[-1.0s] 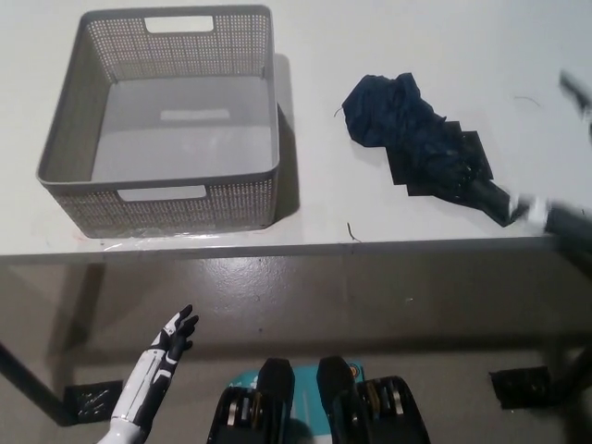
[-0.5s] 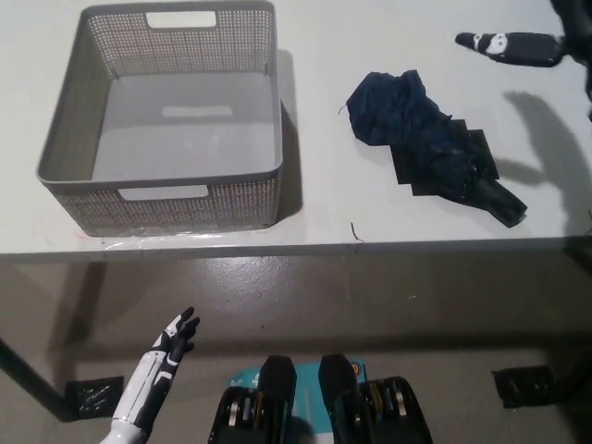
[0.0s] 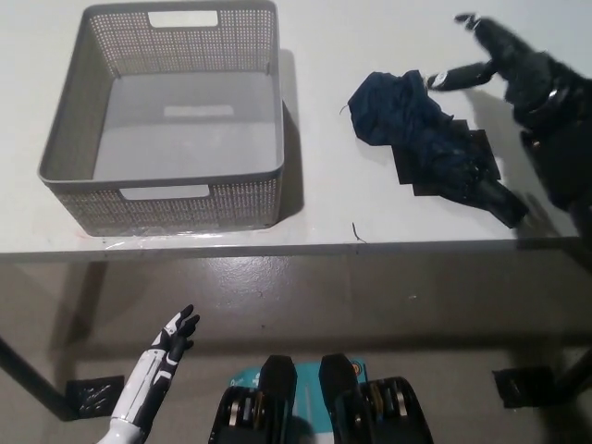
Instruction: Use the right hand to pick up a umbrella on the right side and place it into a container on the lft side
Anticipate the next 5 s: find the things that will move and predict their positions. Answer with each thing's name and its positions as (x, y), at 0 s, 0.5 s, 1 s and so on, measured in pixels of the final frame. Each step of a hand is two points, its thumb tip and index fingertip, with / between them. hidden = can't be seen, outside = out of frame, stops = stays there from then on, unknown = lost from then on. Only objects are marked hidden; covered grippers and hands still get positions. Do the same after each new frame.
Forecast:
dark blue folded umbrella: (428, 145) (428, 145) (431, 156) (425, 140) (353, 61) (159, 4) (123, 57) (210, 108) stops
left robot hand: (192, 343)/(191, 306) (191, 344)/(191, 306) (188, 348)/(188, 310) (187, 347)/(187, 309) (188, 347)/(188, 309) (191, 349)/(191, 311) (202, 344)/(202, 308) (212, 341)/(214, 304) (212, 344)/(213, 307) (210, 354)/(212, 316) (208, 358)/(211, 320)
right robot hand: (428, 83)/(456, 19) (376, 149)/(422, 91) (407, 178)/(434, 127) (404, 152)/(426, 106) (326, 68)/(352, 32) (112, 5)/(130, 0) (112, 77)/(122, 17) (191, 98)/(199, 13) (200, 68)/(236, 22) (315, 228)/(343, 155) (401, 409)/(433, 334)

